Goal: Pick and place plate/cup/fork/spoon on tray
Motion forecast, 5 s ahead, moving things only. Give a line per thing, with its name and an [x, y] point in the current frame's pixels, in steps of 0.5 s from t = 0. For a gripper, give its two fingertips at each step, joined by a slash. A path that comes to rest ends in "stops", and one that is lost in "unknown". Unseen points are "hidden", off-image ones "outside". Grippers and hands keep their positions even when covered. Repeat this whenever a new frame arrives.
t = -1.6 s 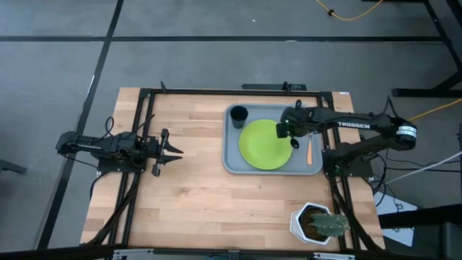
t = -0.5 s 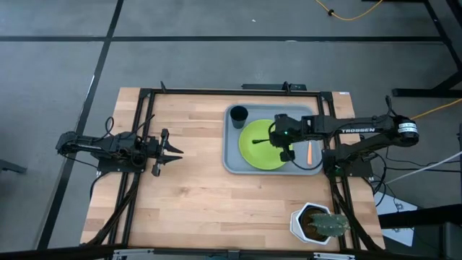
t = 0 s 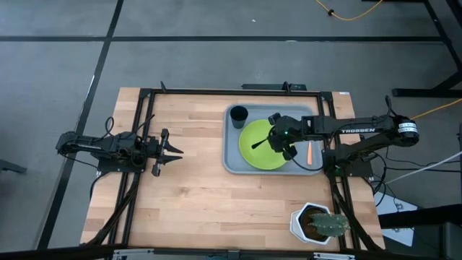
black spoon: [272, 136] [282, 138] [291, 140] [299, 143] [302, 143] [300, 143] [299, 144] stops
robot's right gripper: [268, 138]/[268, 138] [277, 143]/[277, 143] [290, 145]/[290, 145] [302, 147]/[302, 147] [306, 144]/[305, 144] [302, 144]/[301, 144] [304, 144]/[302, 144] [305, 141]/[300, 139] [289, 133]/[287, 129] [274, 131]/[277, 127] [266, 122]/[270, 119]

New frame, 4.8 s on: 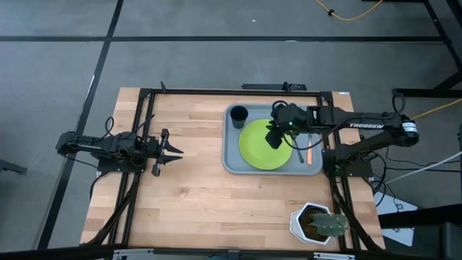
robot's right gripper: [267, 127]/[270, 123] [274, 131]/[278, 129] [286, 139]/[290, 138] [298, 142]/[302, 142] [296, 143]/[301, 142] [297, 148]/[301, 147] stops

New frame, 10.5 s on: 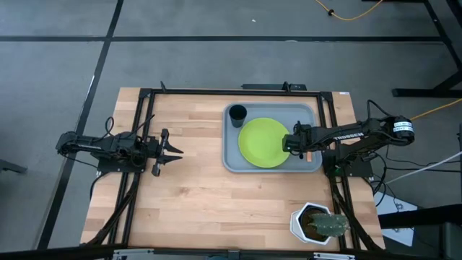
robot's right gripper: [299, 145]/[300, 145] [299, 145]/[300, 145] [299, 145]/[300, 145] [300, 145]/[304, 145] [299, 143]/[304, 143] [304, 145]/[308, 145] [304, 149]/[308, 150] [304, 154]/[304, 154] stops

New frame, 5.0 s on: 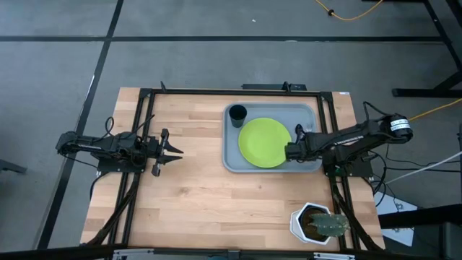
robot's right gripper: [306, 155]/[306, 155] [289, 146]/[290, 146] [261, 163]/[261, 163] [272, 166]/[272, 165] [280, 161]/[280, 161] [286, 153]/[286, 153] [290, 153]/[290, 153] stops

